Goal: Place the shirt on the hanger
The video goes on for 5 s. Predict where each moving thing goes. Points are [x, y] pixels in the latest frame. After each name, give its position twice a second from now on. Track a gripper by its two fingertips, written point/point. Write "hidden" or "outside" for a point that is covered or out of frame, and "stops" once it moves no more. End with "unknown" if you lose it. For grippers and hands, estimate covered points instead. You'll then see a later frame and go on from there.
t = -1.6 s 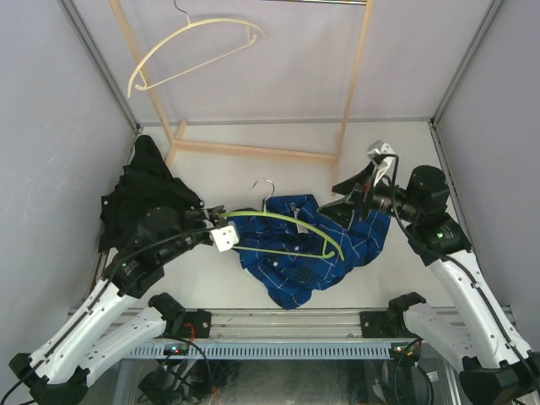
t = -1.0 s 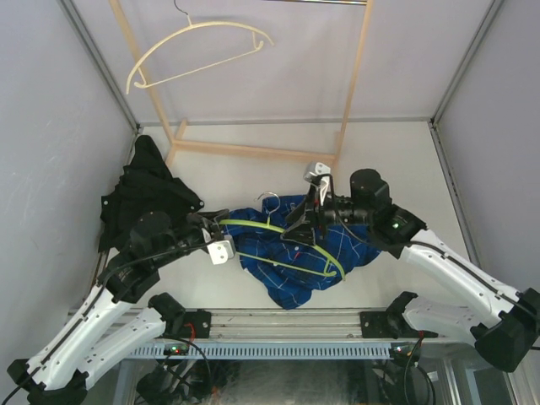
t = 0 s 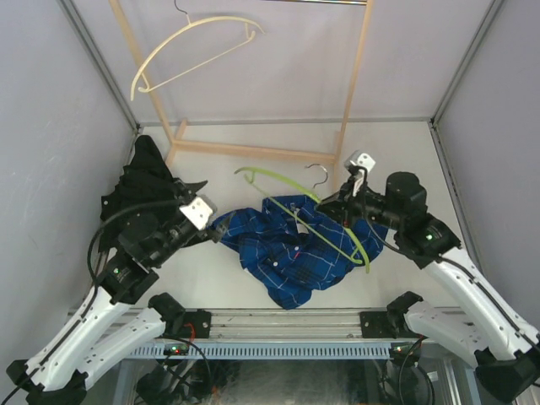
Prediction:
green plastic hanger: [310, 209] [334, 213] [353, 217] [354, 218] [355, 215] [342, 221] [324, 230] [318, 227] [312, 220] [298, 216] [287, 211]
blue plaid shirt: [299, 244] [299, 244] [299, 244] [299, 244] [298, 243] [290, 239] [281, 235] [278, 234] [280, 235] [284, 238] [286, 238]
robot's left gripper: [210, 183]/[236, 209] [231, 191]/[258, 199] [260, 194]/[278, 196] [260, 204]/[273, 205] [266, 204]/[266, 204] [246, 156]/[246, 156] [242, 160]/[242, 160] [248, 166]/[248, 166] [253, 170]/[253, 170] [266, 182]/[266, 182] [276, 190]/[276, 190]
robot's right gripper: [316, 206]/[317, 205] [347, 209]/[349, 209] [360, 214]/[362, 213] [360, 216]/[362, 215] [365, 216]/[366, 215] [360, 221]/[361, 219] [338, 231]/[339, 229] [332, 224]/[333, 222] [319, 220]/[320, 218] [305, 213]/[306, 212] [293, 208]/[294, 207]

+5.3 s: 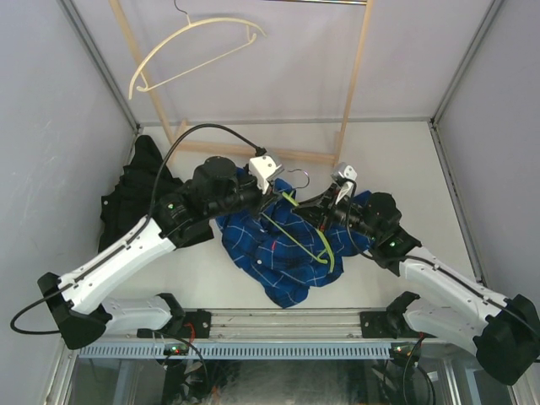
green plastic hanger: [281, 208] [268, 203] [266, 191] [290, 150] [318, 128] [328, 133] [321, 181] [312, 212] [301, 230] [291, 238] [284, 242]
blue plaid shirt: [287, 237] [289, 229] [285, 215] [287, 165] [309, 146] [323, 160] [313, 200] [304, 221] [302, 231] [300, 234] [300, 235]
robot's left gripper: [282, 196]/[282, 196] [291, 203]/[291, 203] [294, 203]/[295, 204] [288, 202]/[297, 229] [283, 196]/[294, 225] [278, 192]/[290, 220] [241, 176]/[260, 203] [234, 184]/[250, 216] [259, 198]/[263, 232] [271, 209]/[272, 239] [275, 212]/[276, 240]
robot's right gripper: [292, 208]/[293, 206] [280, 207]/[281, 206] [282, 193]/[284, 192] [319, 162]/[321, 160] [365, 143]/[368, 141] [364, 141]/[367, 140] [349, 198]/[350, 197] [336, 223]/[337, 221] [324, 236]/[325, 234] [313, 242]/[314, 240] [305, 246]/[306, 244]

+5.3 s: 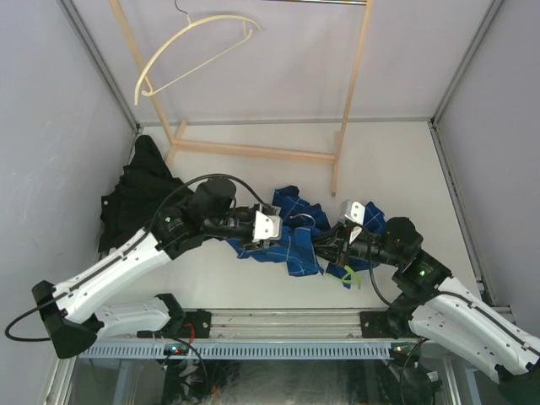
green plastic hanger: [283, 242] [281, 243] [281, 244] [280, 245] [281, 247] [282, 247] [278, 240] [275, 236] [273, 237] [273, 241] [273, 244]
blue plaid shirt: [300, 235] [298, 236] [297, 237] [296, 238] [295, 238] [295, 238] [291, 236] [288, 235] stops
robot's left gripper: [282, 228]/[281, 245] [279, 236]/[278, 240] [280, 233]/[279, 241] [281, 234]/[279, 251] [282, 248]/[280, 257] [280, 246]/[279, 251] [269, 240]/[269, 244] [267, 233]/[267, 237] [266, 234]/[266, 238] [266, 237]/[266, 242] [266, 240]/[265, 244]
robot's right gripper: [304, 246]/[305, 244] [301, 249]/[301, 247] [300, 247]/[301, 245] [298, 251]/[298, 248] [303, 251]/[303, 249] [303, 250]/[303, 247] [320, 243]/[326, 226] [351, 223]/[365, 217] [343, 225]/[352, 222] [325, 238]/[330, 232] [320, 243]/[325, 234]

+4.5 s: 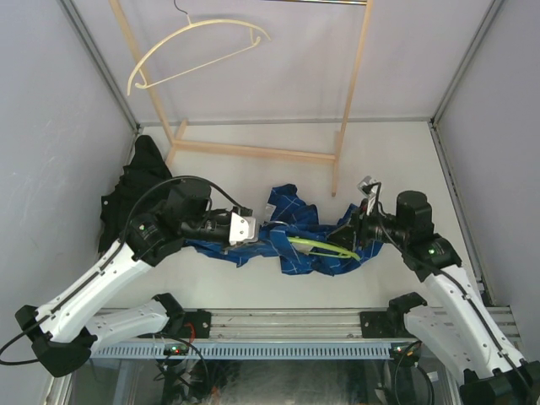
green plastic hanger: [273, 240] [273, 244] [273, 247] [273, 250] [270, 257] [266, 257] [263, 254] [264, 247] stops
blue plaid shirt: [287, 236] [286, 237] [286, 238] [286, 240] [285, 245] [282, 249] [279, 251] stops
robot's left gripper: [266, 237]/[266, 241] [266, 240]/[265, 244] [264, 242]/[264, 246] [264, 242]/[264, 246] [261, 248]/[261, 253] [259, 243]/[259, 247] [251, 235]/[251, 239] [251, 230]/[251, 234] stops
robot's right gripper: [326, 237]/[331, 232] [320, 243]/[325, 234] [308, 249]/[311, 241] [311, 251]/[314, 242] [303, 265]/[304, 255] [301, 264]/[302, 257] [301, 263]/[301, 261] [325, 223]/[326, 222] [332, 233]/[339, 228] [322, 251]/[329, 246] [320, 251]/[329, 247]

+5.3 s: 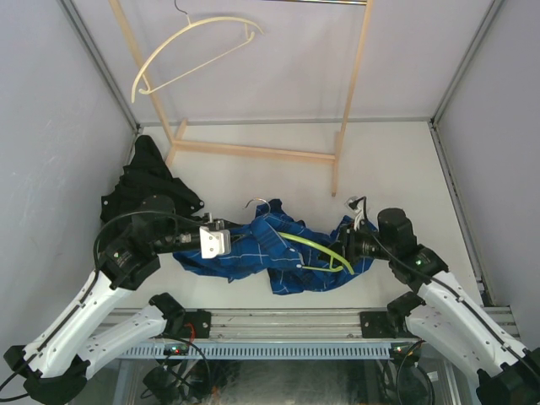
green plastic hanger: [265, 244] [265, 242] [263, 238] [257, 236] [247, 237] [246, 230] [247, 217] [243, 212] [240, 213] [243, 213] [248, 214]
blue plaid shirt: [278, 251] [278, 250] [277, 249] [275, 249] [271, 249] [268, 246] [265, 238] [263, 233] [266, 230] [269, 230] [272, 232]
robot's left gripper: [251, 227]/[251, 231] [250, 226]/[251, 230] [250, 222]/[250, 226] [241, 221]/[242, 225] [230, 221]/[231, 224] [228, 216]/[229, 220] [228, 196]/[229, 199] [222, 192]/[224, 195] [225, 196]/[227, 199] [238, 198]/[239, 201] [249, 200]/[251, 203]
robot's right gripper: [318, 256]/[323, 253] [319, 260]/[320, 259] [338, 238]/[339, 238] [343, 234]/[344, 234] [342, 229]/[343, 229] [341, 228]/[342, 228] [332, 223]/[332, 223] [331, 216]/[332, 216] [310, 196]/[310, 196] [289, 193]/[289, 193] [264, 223]/[265, 223]

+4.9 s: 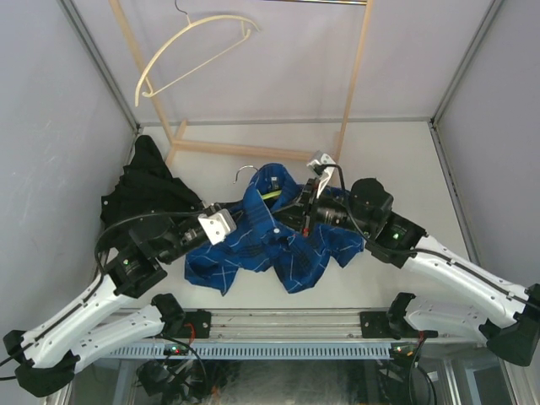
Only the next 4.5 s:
green plastic hanger: [248, 214] [248, 213] [253, 228] [261, 233] [264, 241] [264, 242] [266, 240] [302, 212] [318, 215] [325, 220]
blue plaid shirt: [272, 232] [272, 231] [273, 241] [275, 246] [278, 249] [279, 250] [281, 249] [301, 233] [310, 238] [314, 242]
robot's left gripper: [249, 201]/[251, 204] [247, 200]/[249, 202] [247, 212]/[248, 215] [257, 220]/[257, 223] [259, 227]/[260, 230] [260, 229]/[261, 232] [259, 225]/[262, 234] [238, 205]/[250, 227] [210, 198]/[231, 214] [231, 205]/[245, 217]
robot's right gripper: [268, 215]/[269, 215] [262, 237]/[264, 234] [315, 225]/[324, 211] [308, 231]/[313, 217] [283, 217]/[291, 200] [264, 205]/[267, 198] [265, 208]/[265, 207] [311, 182]/[312, 181] [334, 191]/[334, 190] [339, 196]/[339, 195]

